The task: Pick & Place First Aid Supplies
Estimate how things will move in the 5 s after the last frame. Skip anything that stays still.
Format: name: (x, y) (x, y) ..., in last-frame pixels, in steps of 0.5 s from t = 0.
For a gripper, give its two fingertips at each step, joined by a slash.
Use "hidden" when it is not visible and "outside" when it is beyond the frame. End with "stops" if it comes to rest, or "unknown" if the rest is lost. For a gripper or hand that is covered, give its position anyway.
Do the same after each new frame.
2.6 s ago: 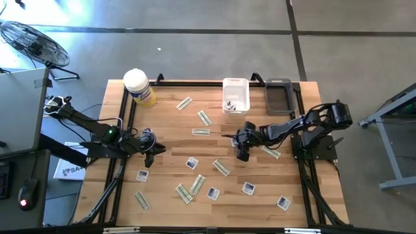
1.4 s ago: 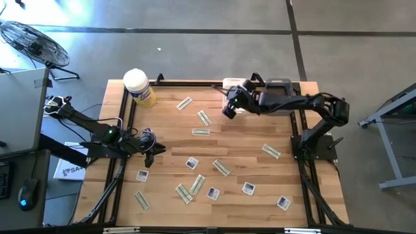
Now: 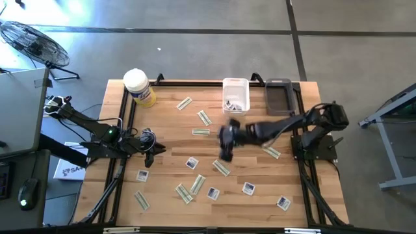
square alcohol wipe packet: (248, 189) (248, 189) hidden hidden hidden hidden hidden hidden hidden hidden (232, 106)
robot's right gripper: (217, 145)/(218, 140) (230, 180)/(230, 172) (252, 190)/(253, 182) (252, 190)/(252, 182) (250, 186)/(251, 182) (248, 182)/(248, 182) (240, 168)/(240, 168) (230, 114)/(230, 114) (233, 101)/(234, 101) (230, 105)/(234, 102) (230, 143)/(232, 139)

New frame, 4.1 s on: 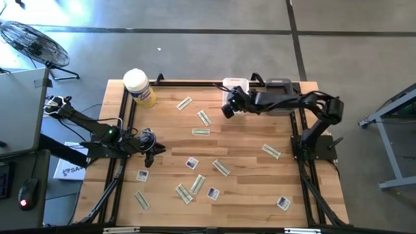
robot's right gripper: (233, 102)/(234, 101) (228, 107)/(232, 105) (236, 154)/(238, 150) (270, 190)/(273, 186) (283, 201)/(289, 195) (281, 198)/(288, 191) (279, 204)/(286, 198) (281, 204)/(287, 200) (282, 203)/(284, 201) (279, 200)/(279, 200) (249, 189)/(249, 189)

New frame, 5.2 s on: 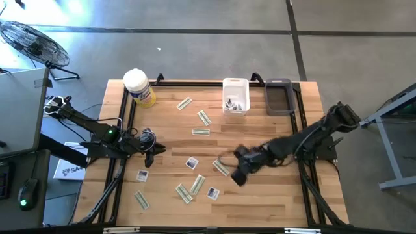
robot's right gripper: (235, 168)/(235, 168) (230, 101)/(230, 101) (236, 98)/(236, 98) (229, 104)/(232, 102) (210, 156)/(211, 151) (211, 195)/(211, 190) (213, 198)/(213, 192) (216, 198)/(216, 189) (215, 198)/(214, 189) (216, 192)/(216, 186) (213, 188)/(213, 186)

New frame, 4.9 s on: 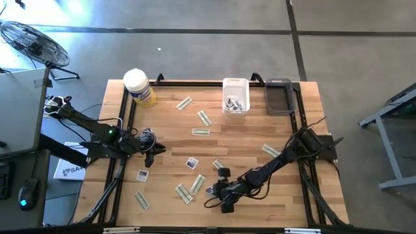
square alcohol wipe packet: (212, 191) hidden hidden hidden hidden hidden hidden (233, 104) stops
robot's right gripper: (214, 191)/(213, 187) (208, 177)/(208, 177) (215, 120)/(215, 120) (228, 100)/(228, 99) (233, 102)/(235, 101) (220, 122)/(222, 119) (213, 166)/(213, 162) (212, 179)/(212, 175) (219, 173)/(220, 169) (224, 175)/(226, 168) (225, 175)/(227, 168)

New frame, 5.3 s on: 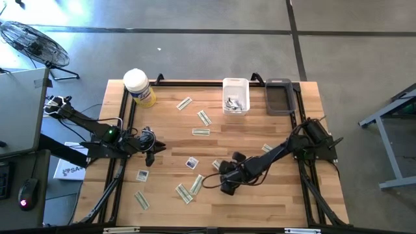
wrapped adhesive bandage: (221, 168) (222, 164) hidden hidden hidden hidden (280, 110) hidden (280, 110) stops
robot's right gripper: (226, 173)/(228, 169) (225, 169)/(226, 167) (232, 154)/(232, 154) (268, 116)/(268, 116) (281, 101)/(281, 101) (280, 107)/(281, 107) (276, 104)/(280, 103) (256, 122)/(259, 120) (269, 152)/(272, 149) (273, 156)/(278, 152) (275, 156)/(281, 152)

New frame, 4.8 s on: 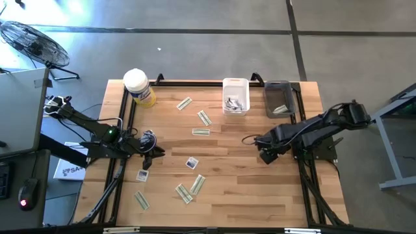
robot's right gripper: (275, 155)/(281, 151) (275, 156)/(279, 154) (274, 152)/(275, 151) (263, 137)/(263, 137) (274, 104)/(274, 104) (282, 104)/(282, 104) (282, 106)/(286, 105) (263, 109)/(266, 108) (237, 129)/(239, 127) (207, 142)/(208, 140) (202, 138)/(204, 133)

